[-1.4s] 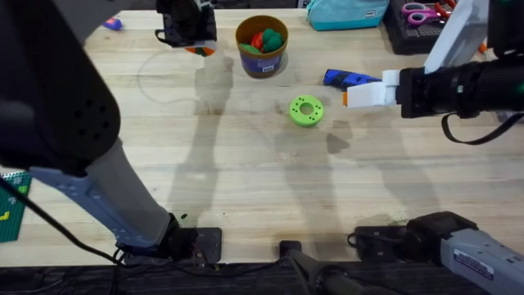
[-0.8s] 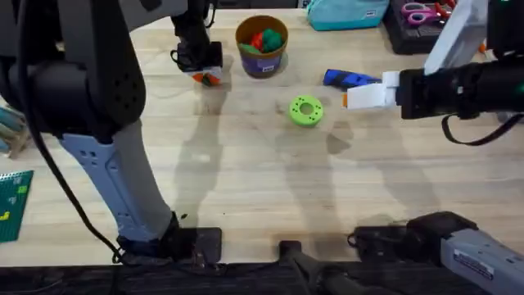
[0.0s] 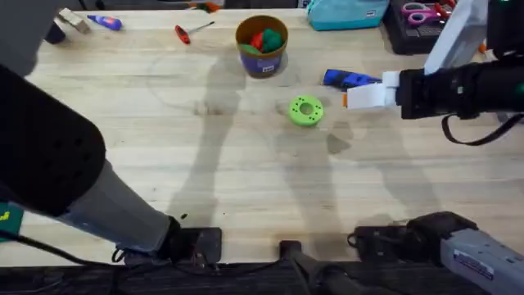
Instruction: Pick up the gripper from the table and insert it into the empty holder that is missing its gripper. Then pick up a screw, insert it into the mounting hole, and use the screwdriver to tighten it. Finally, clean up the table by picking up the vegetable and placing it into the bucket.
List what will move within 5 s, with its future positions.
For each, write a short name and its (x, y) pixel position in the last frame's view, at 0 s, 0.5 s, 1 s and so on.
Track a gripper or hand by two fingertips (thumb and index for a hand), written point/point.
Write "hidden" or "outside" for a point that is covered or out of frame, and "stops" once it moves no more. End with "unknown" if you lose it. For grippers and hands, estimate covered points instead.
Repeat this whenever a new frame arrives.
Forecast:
green toy vegetable: (201, 7) (231, 26) (250, 38) stops
blue electric screwdriver: (355, 81) (355, 81) (355, 81) (355, 81) (355, 81) (355, 81) (355, 81) (355, 81) (353, 91) (351, 103) (350, 110)
left gripper: (195, 7)/(210, 11) (226, 24)/(238, 29) (240, 36)/(260, 41) (229, 39)/(270, 44) (201, 36)/(254, 43) (183, 88)/(238, 93) (181, 101)/(236, 106) (181, 102)/(236, 107) (173, 98)/(227, 102) (163, 94)/(214, 96) (156, 92)/(206, 93)
right gripper: (345, 100)/(403, 98) (345, 100)/(403, 98) (345, 100)/(403, 98) (345, 100)/(403, 98) (345, 100)/(403, 98) (345, 100)/(403, 98) (345, 100)/(403, 98) (344, 100)/(402, 98) (351, 101)/(406, 97) (360, 101)/(411, 95) (365, 102)/(413, 93)
human hand: outside outside outside outside outside outside outside (373, 277)/(386, 262) (363, 228)/(377, 215) (352, 166)/(366, 157) (345, 129)/(359, 121)

